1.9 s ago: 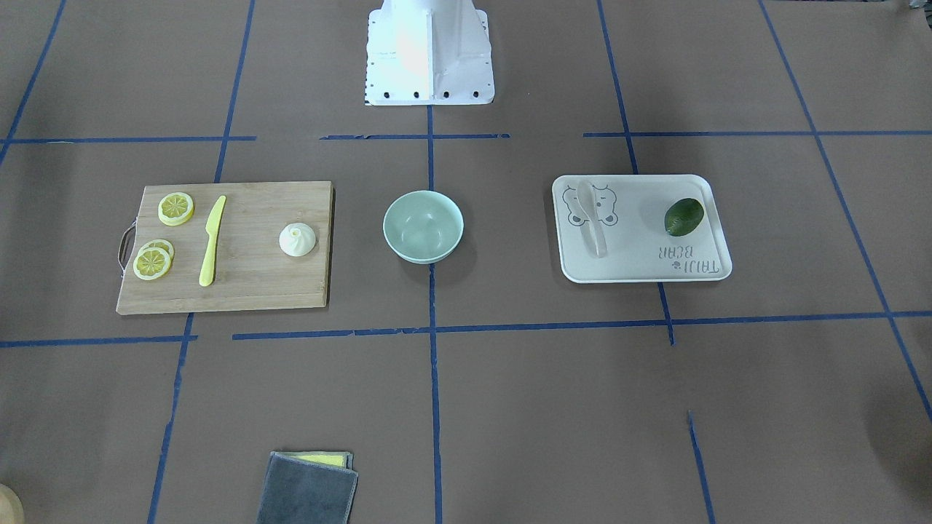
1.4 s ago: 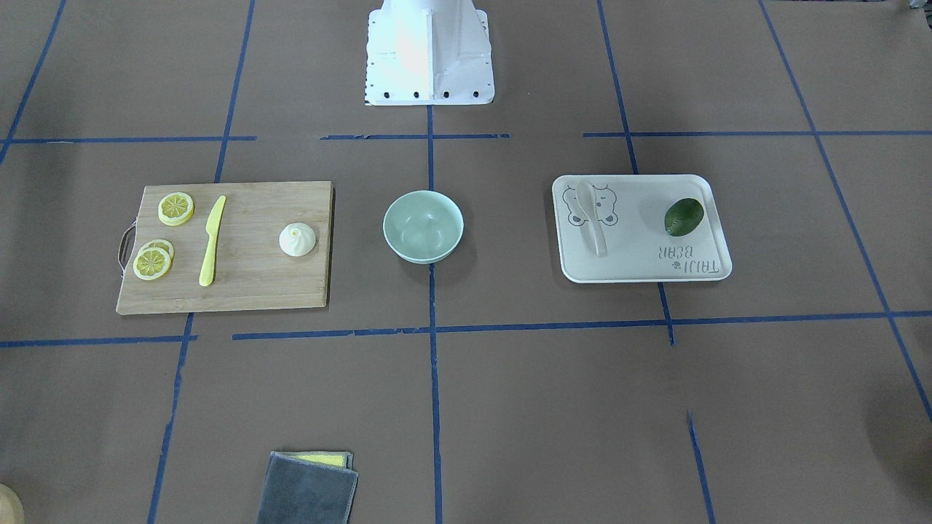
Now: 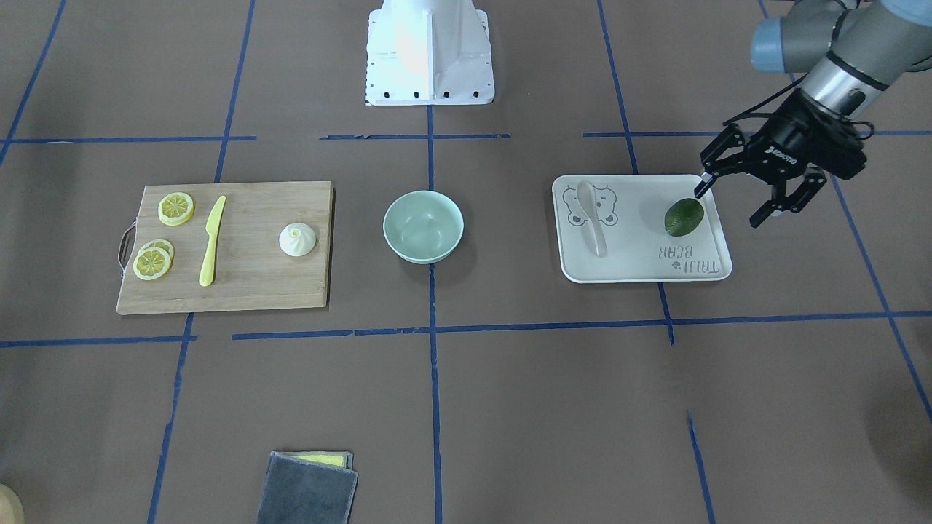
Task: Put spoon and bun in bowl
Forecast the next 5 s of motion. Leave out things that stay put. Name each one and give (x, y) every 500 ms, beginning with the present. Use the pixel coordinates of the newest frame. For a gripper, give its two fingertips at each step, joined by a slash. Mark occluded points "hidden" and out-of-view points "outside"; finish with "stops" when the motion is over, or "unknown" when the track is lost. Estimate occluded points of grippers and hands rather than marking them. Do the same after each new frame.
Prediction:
white spoon: (591, 215) (591, 215) (591, 215) (591, 215) (584, 216) (568, 218) (551, 219) (512, 221) (460, 222) (444, 228) (440, 235)
robot's left gripper: (752, 225)/(700, 198) (677, 224)/(634, 220) (628, 234)/(594, 236) (616, 236)/(584, 237) (606, 232)/(578, 233) (599, 235)/(591, 235) (571, 229)/(563, 230) (507, 237)/(500, 241) (459, 231)/(451, 235) (459, 223)/(434, 233) (510, 204)/(458, 208)

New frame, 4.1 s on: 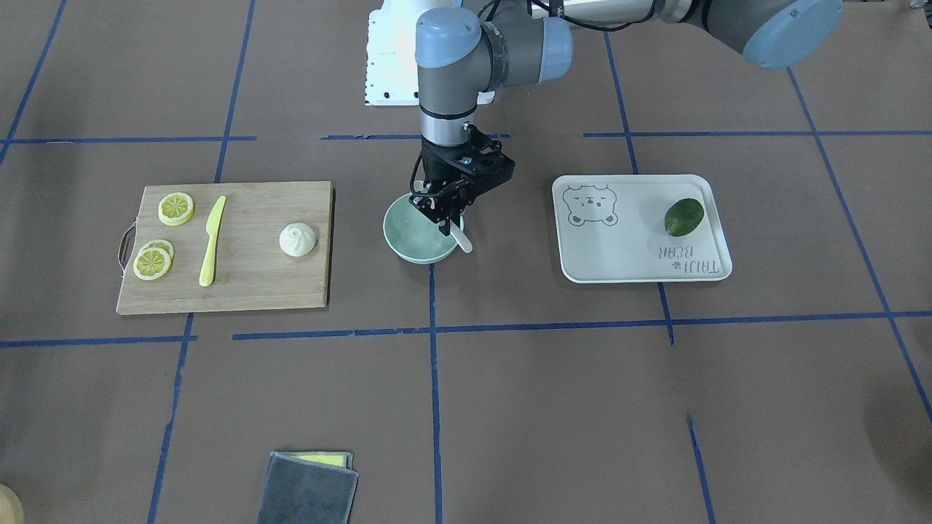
white bun: (297, 239) (297, 239) (297, 239) (297, 239) (297, 239) (297, 239) (297, 239) (297, 239) (297, 239) (297, 239) (339, 232)
robot's left gripper: (454, 229)/(446, 233) (465, 219)/(432, 231) (534, 205)/(479, 204) (710, 241)/(647, 219) outside/(902, 214) outside outside stops
robot's right gripper: outside outside outside outside outside (99, 217)/(31, 239) (250, 220)/(187, 233) (296, 235)/(241, 246) (322, 230)/(272, 242) (311, 236)/(293, 240) (332, 232)/(325, 234)

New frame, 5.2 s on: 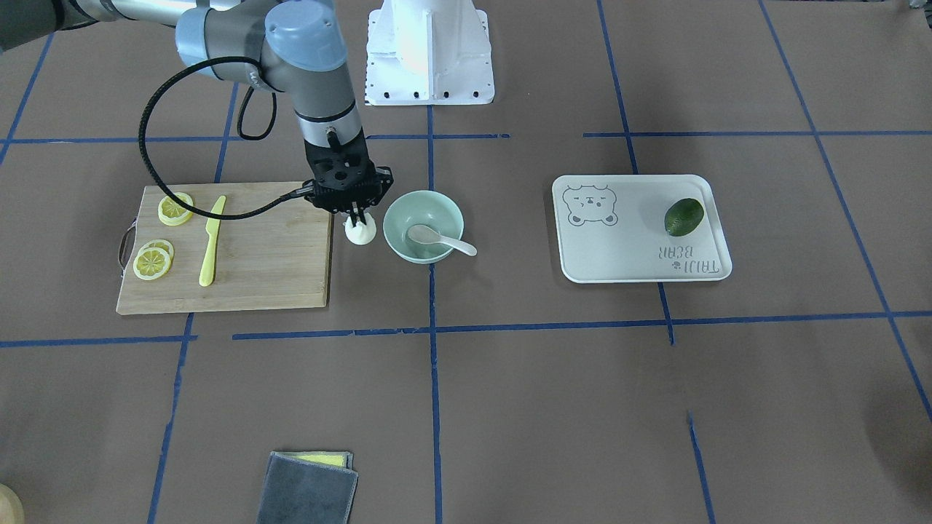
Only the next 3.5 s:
white bun: (360, 229) (399, 229) (414, 232) stops
robot's right gripper: (361, 226)/(355, 227) (408, 226)/(404, 227) (436, 217)/(399, 221) (415, 232)/(358, 242) (247, 287)/(176, 309) (17, 294)/outside outside outside

